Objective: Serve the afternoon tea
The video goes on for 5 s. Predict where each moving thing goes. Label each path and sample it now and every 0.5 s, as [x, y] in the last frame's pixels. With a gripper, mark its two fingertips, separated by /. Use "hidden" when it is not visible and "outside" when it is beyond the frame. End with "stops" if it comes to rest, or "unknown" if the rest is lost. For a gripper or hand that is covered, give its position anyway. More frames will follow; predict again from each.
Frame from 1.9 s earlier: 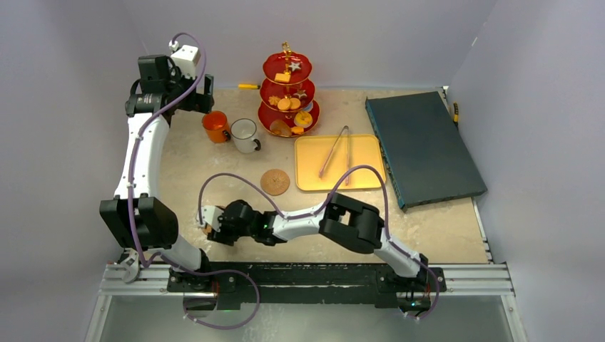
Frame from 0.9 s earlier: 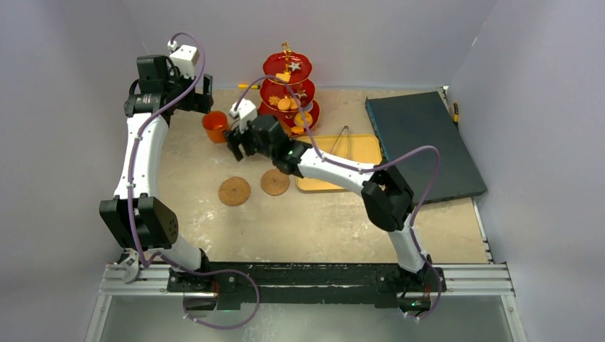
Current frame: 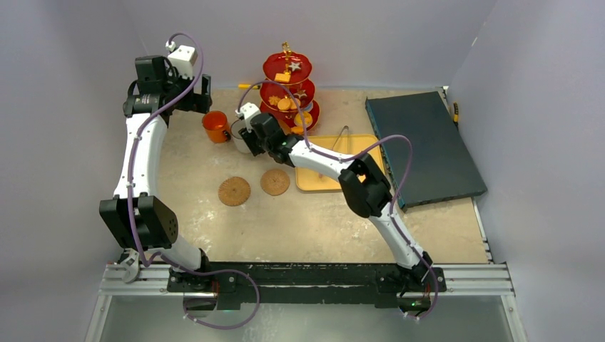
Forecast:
white mug: [246, 135] [253, 138] [260, 140] [263, 160] [271, 173] [273, 175] stops
robot's left gripper: [182, 95]/[211, 102] [182, 95]/[211, 102] [183, 98]/[212, 104] [185, 102]/[213, 108] [185, 102]/[213, 108] [185, 102]/[213, 108] [185, 102]/[213, 108] [185, 102]/[213, 108] [182, 109]/[208, 112] [179, 119]/[198, 120] [186, 122]/[203, 122]
robot's right gripper: [252, 143]/[261, 136] [256, 139]/[257, 138] [269, 145]/[270, 144] [272, 174]/[274, 173] [282, 178]/[283, 177] [284, 181]/[285, 179] [282, 181]/[283, 180] [270, 180]/[288, 167] [217, 141]/[235, 124] [228, 146]/[243, 133] [225, 137]/[234, 129]

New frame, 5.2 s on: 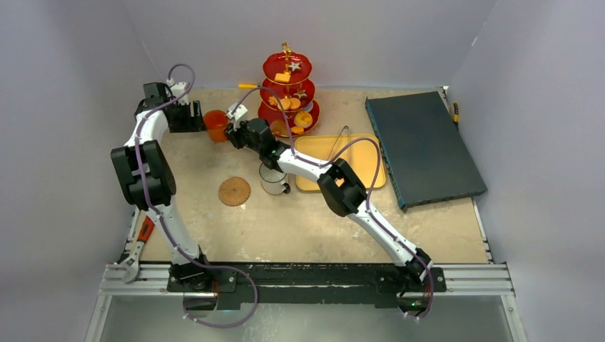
orange mug: [216, 127] [216, 127] [201, 135] [213, 170] [224, 180] [225, 182] [228, 184] [231, 186] [233, 188] stops
robot's left gripper: [191, 129]/[207, 129] [187, 122]/[203, 122] [151, 105]/[169, 102] [153, 107]/[171, 104] [153, 109]/[172, 106] [155, 110]/[173, 108] [155, 110]/[173, 108] [156, 110]/[174, 108] [166, 120]/[188, 118] [208, 150]/[231, 152] [215, 156]/[239, 160]
robot's right gripper: [226, 133]/[228, 131] [225, 133]/[225, 133] [210, 139]/[210, 138] [230, 182]/[230, 181] [231, 180]/[231, 180] [234, 187]/[234, 187] [237, 190]/[237, 190] [234, 197]/[244, 188] [231, 186]/[253, 166] [347, 134]/[374, 135] [402, 151]/[427, 162]

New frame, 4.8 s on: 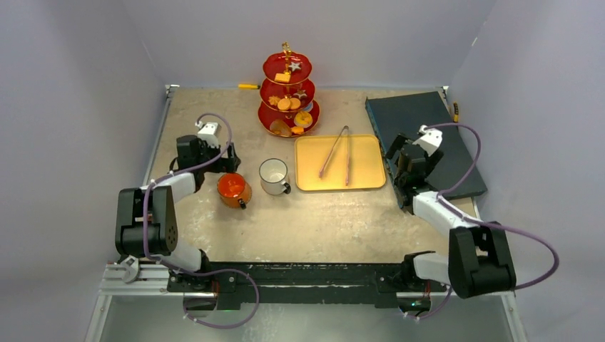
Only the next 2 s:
orange mug: [233, 190] [233, 195] [234, 205] stops

